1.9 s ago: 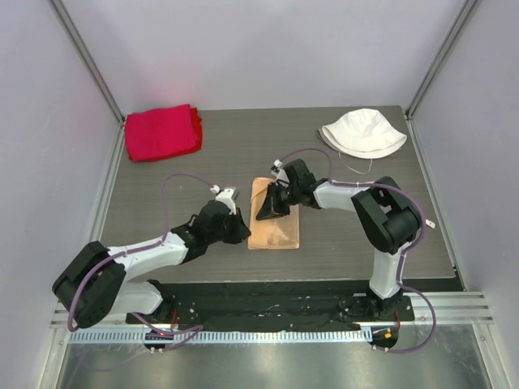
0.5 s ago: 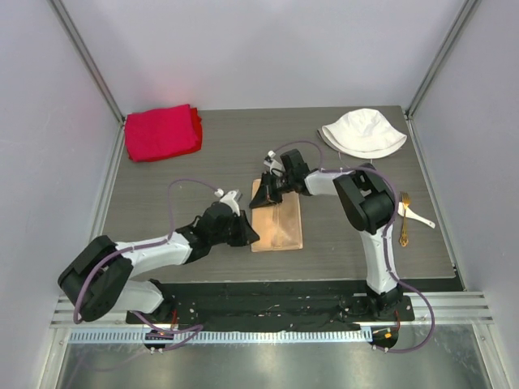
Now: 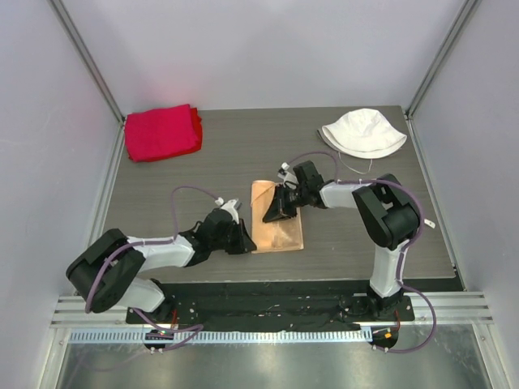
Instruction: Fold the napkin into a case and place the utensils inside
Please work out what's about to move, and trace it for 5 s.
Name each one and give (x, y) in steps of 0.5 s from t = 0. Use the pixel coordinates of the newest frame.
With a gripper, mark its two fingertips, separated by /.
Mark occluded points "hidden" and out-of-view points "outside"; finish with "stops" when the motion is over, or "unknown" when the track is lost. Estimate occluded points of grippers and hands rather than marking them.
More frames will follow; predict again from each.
robot's left gripper: (255, 247)/(256, 247) (264, 225)/(270, 226) (298, 237)/(311, 243) (296, 241)/(308, 246) (287, 243)/(288, 243) (279, 239)/(280, 239) (285, 232)/(285, 232) (286, 237)/(286, 237) (287, 237)/(288, 237) (292, 240)/(292, 241) (293, 240)/(294, 240)
robot's right gripper: (264, 219)/(265, 220) (292, 200)/(300, 202) (332, 207)/(351, 217) (331, 212)/(349, 222) (313, 212)/(330, 222) (290, 199)/(305, 209) (286, 194)/(296, 203) (288, 197)/(290, 198) (288, 197)/(290, 198) (286, 199)/(295, 205) (291, 195)/(292, 196)

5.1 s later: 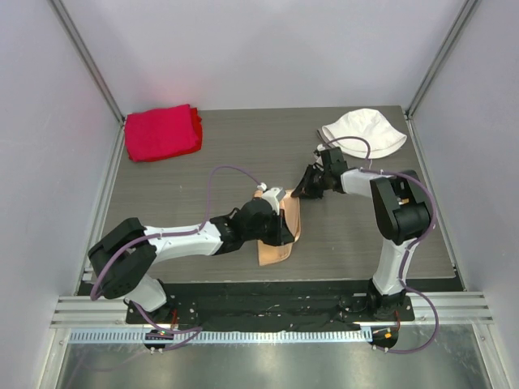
peach satin napkin: (278, 226) (283, 224) (281, 225) (276, 226) (275, 226) (271, 228) (268, 229) (273, 229) (277, 229) stops
robot's left gripper: (294, 239)/(294, 239) (284, 243)/(285, 243) (271, 239)/(271, 239) (259, 249)/(259, 249) (264, 250)/(265, 250) (267, 251)/(268, 251) (273, 253)/(274, 253) (284, 229)/(289, 230) (274, 220)/(274, 220) (283, 212)/(284, 212) (283, 212)/(284, 212)
robot's right gripper: (294, 195)/(294, 195) (310, 198)/(311, 198) (304, 192)/(305, 192) (298, 188)/(298, 188) (295, 195)/(315, 198) (280, 206)/(296, 212) (286, 219)/(290, 221) (293, 217)/(293, 217) (295, 216)/(295, 216) (291, 209)/(292, 209) (286, 211)/(287, 211)

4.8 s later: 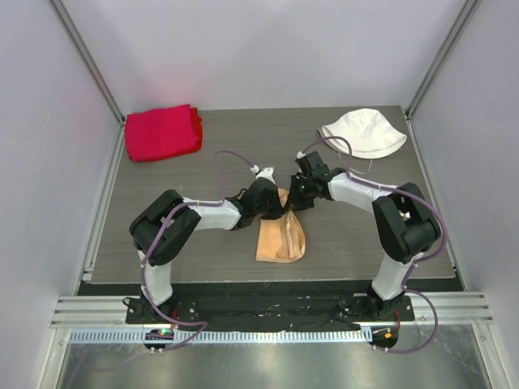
peach satin napkin: (281, 228) (279, 225) (280, 222) (291, 219) (297, 218) (293, 220) (289, 222) (285, 225) (281, 224) stops
robot's left gripper: (283, 212)/(284, 212) (281, 213)/(283, 213) (261, 224)/(262, 224) (283, 220)/(284, 220) (277, 222)/(278, 222) (272, 204)/(272, 204) (274, 206)/(274, 205) (274, 205)/(275, 205) (274, 205)/(275, 204) (272, 198)/(279, 197) (278, 195)/(288, 195)
robot's right gripper: (286, 210)/(286, 210) (287, 211)/(287, 211) (287, 207)/(288, 207) (294, 197)/(295, 197) (291, 202)/(292, 202) (290, 202)/(291, 202) (285, 205)/(287, 205) (277, 212)/(288, 212) (270, 211)/(280, 212) (273, 214)/(279, 215) (271, 215)/(278, 216)

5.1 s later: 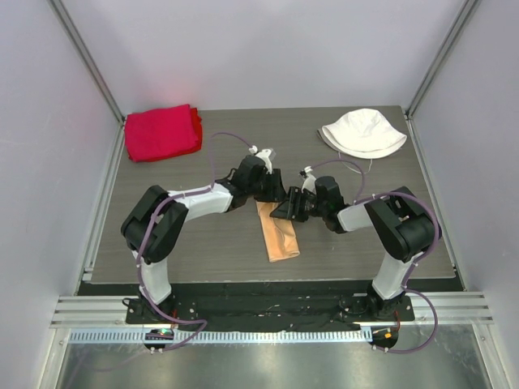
peach satin napkin: (278, 224) (279, 225) (282, 226) (285, 227) (287, 228) stops
robot's left gripper: (277, 196)/(287, 197) (269, 201)/(281, 203) (276, 198)/(286, 200) (275, 206)/(278, 206) (274, 205)/(278, 205) (269, 199)/(277, 197) (274, 191)/(276, 190) (274, 191)/(274, 191) (274, 193)/(274, 193) (273, 193)/(274, 193) (264, 195)/(271, 192)
robot's right gripper: (271, 215)/(279, 216) (272, 215)/(280, 216) (271, 216)/(280, 217) (284, 205)/(295, 209) (281, 199)/(287, 202) (284, 215)/(287, 217) (283, 211)/(288, 212) (271, 205)/(283, 203) (274, 200)/(281, 198) (273, 199)/(276, 198) (276, 200)/(276, 200)

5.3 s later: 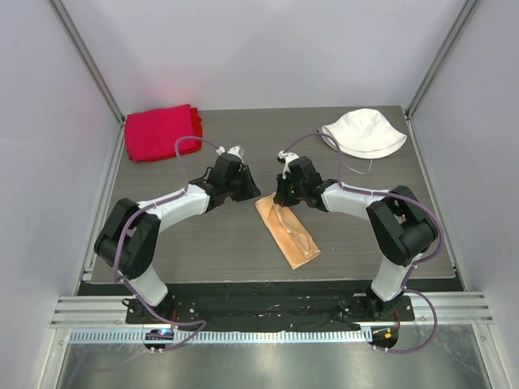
peach satin napkin: (287, 231) (291, 233) (292, 235) (294, 235) (289, 238) (278, 244) (274, 248) (273, 247) (273, 243) (272, 239) (267, 233)
robot's left gripper: (257, 194)/(260, 193) (268, 212)/(273, 213) (267, 213)/(276, 216) (271, 213)/(274, 214) (271, 211)/(271, 212) (273, 211)/(273, 211) (271, 214)/(271, 214) (272, 213)/(272, 213) (274, 213)/(274, 213) (272, 212)/(272, 213) (261, 207)/(269, 207)
robot's right gripper: (276, 200)/(276, 200) (281, 202)/(281, 202) (280, 203)/(280, 203) (281, 204)/(281, 204) (282, 207)/(282, 207) (284, 216)/(284, 216) (281, 223)/(281, 223) (280, 222)/(280, 222) (278, 219)/(278, 219) (272, 212)/(273, 212) (269, 205)/(269, 205)

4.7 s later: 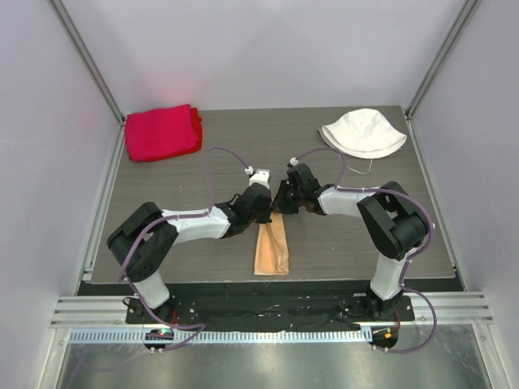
peach satin napkin: (272, 238) (264, 230) (264, 229) (268, 229) (272, 229) (275, 229) stops
robot's left gripper: (270, 212)/(270, 212) (254, 206)/(261, 206) (248, 208)/(251, 207) (258, 210)/(260, 210) (254, 211)/(256, 211) (254, 211)/(255, 211) (256, 212)/(257, 212) (252, 196)/(257, 195) (257, 202)/(262, 202) (255, 199)/(260, 200) (256, 201)/(256, 201)
robot's right gripper: (270, 209)/(270, 209) (268, 204)/(268, 204) (268, 204)/(268, 204) (266, 203)/(267, 203) (263, 207)/(268, 209) (264, 207)/(266, 208) (260, 205)/(260, 205) stops

